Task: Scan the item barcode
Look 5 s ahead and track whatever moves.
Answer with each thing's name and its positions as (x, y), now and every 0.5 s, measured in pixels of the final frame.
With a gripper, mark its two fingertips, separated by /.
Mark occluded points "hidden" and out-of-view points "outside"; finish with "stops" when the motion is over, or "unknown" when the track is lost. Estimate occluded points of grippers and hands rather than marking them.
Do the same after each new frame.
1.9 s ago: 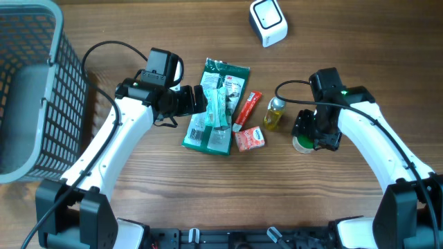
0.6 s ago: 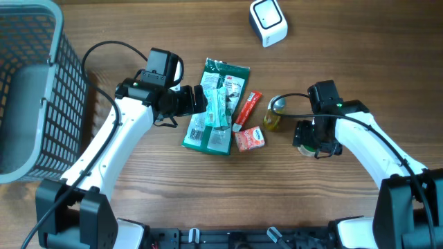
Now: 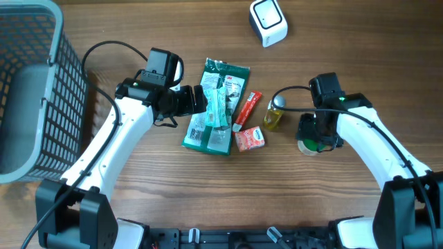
white jar with green lid: (309, 145) (305, 153) (305, 153) (305, 153) (305, 149) (306, 146) (307, 145) (307, 145) (304, 143) (293, 151) (277, 163)
robot's right gripper: (304, 135)/(326, 139) (294, 140)/(322, 152) (294, 143)/(319, 146) (295, 144)/(320, 147) (299, 140)/(321, 146) (292, 136)/(323, 141) (294, 138)/(326, 143) (294, 140)/(323, 144) (300, 144)/(322, 147) (273, 150)/(291, 161) (264, 153)/(279, 171)

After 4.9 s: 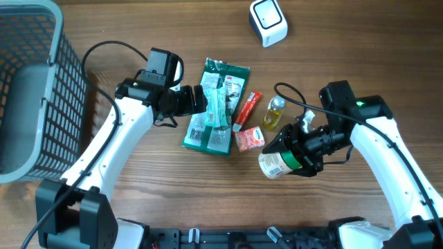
white jar with green lid: (280, 163) (265, 167) (270, 160) (290, 144) (307, 84) (321, 18) hidden hidden hidden (330, 120) (331, 124)
robot's right gripper: (265, 153)/(280, 170) (251, 157)/(266, 176) (257, 151)/(274, 168) (278, 133)/(299, 143) (302, 73)/(329, 78) (282, 2)/outside outside outside outside (322, 97)/(344, 104) (321, 118)/(342, 127)

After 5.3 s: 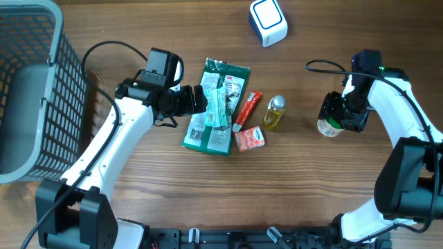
white jar with green lid: (332, 124) (332, 124) (336, 120) (338, 120) (339, 120) (339, 120) hidden hidden hidden (339, 120) hidden
robot's right gripper: (321, 118)/(342, 127) (322, 119)/(342, 127) (323, 119)/(343, 127) (322, 114)/(353, 126) (323, 75)/(356, 90) (257, 92)/(294, 99) (247, 98)/(283, 104) (246, 100)/(282, 105) (252, 105)/(284, 108) (261, 98)/(293, 107) (267, 101)/(294, 110)

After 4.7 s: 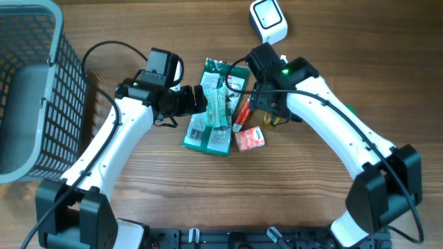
yellow bottle with silver cap: (274, 113) (274, 113) (275, 113) (276, 112) (276, 112) (277, 111) (277, 110) (278, 109) (278, 111) (281, 111) (266, 118)
robot's left gripper: (172, 108)/(203, 102) (172, 108)/(203, 102) (172, 108)/(203, 102) (172, 108)/(203, 102) (172, 108)/(203, 102) (172, 108)/(203, 102) (172, 108)/(203, 102) (172, 108)/(203, 102) (172, 108)/(203, 102) (174, 108)/(205, 102) (151, 87)/(179, 71)
robot's right gripper: (262, 102)/(293, 111) (265, 103)/(290, 111) (269, 106)/(282, 111) (274, 106)/(287, 108) (275, 108)/(288, 109) (275, 109)/(288, 109) (274, 107)/(287, 106) (273, 103)/(286, 102) (273, 106)/(286, 105) (275, 106)/(288, 105) (267, 118)/(276, 115)

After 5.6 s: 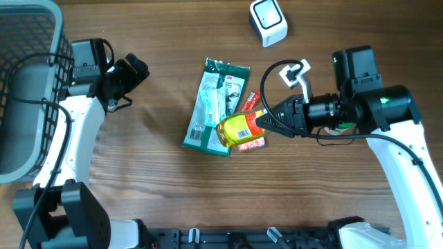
yellow bottle with silver cap: (248, 127) (269, 116) (293, 106) (298, 93) (301, 30) hidden (275, 7) (278, 5) (309, 35) (331, 79) (338, 96)
robot's right gripper: (258, 121)/(263, 117) (266, 115)/(274, 112) (292, 103)/(305, 104) (301, 81)/(315, 83) (298, 26)/(312, 22) outside (264, 11)/(271, 4) (266, 5)/outside (301, 26)/(317, 24) (334, 72)/(348, 75) (330, 91)/(342, 95)

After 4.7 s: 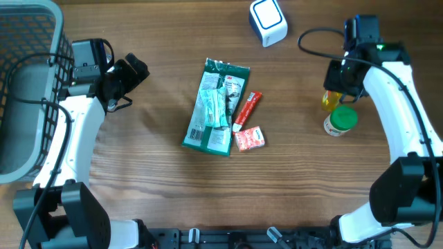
white jar with green lid: (341, 121) (343, 124) (346, 128) stops
yellow bottle with silver cap: (335, 94) (340, 98) (346, 101) (346, 103) (342, 104) (338, 104) stops
robot's right gripper: (332, 86)/(345, 89) (331, 92)/(344, 95) (347, 93)/(359, 98) (331, 93)/(357, 100) (337, 80)/(369, 87) (264, 86)/(295, 89) (216, 118)/(216, 118) (210, 134)/(210, 134) (211, 136)/(211, 136) (209, 139)/(210, 139) (217, 145)/(218, 145)

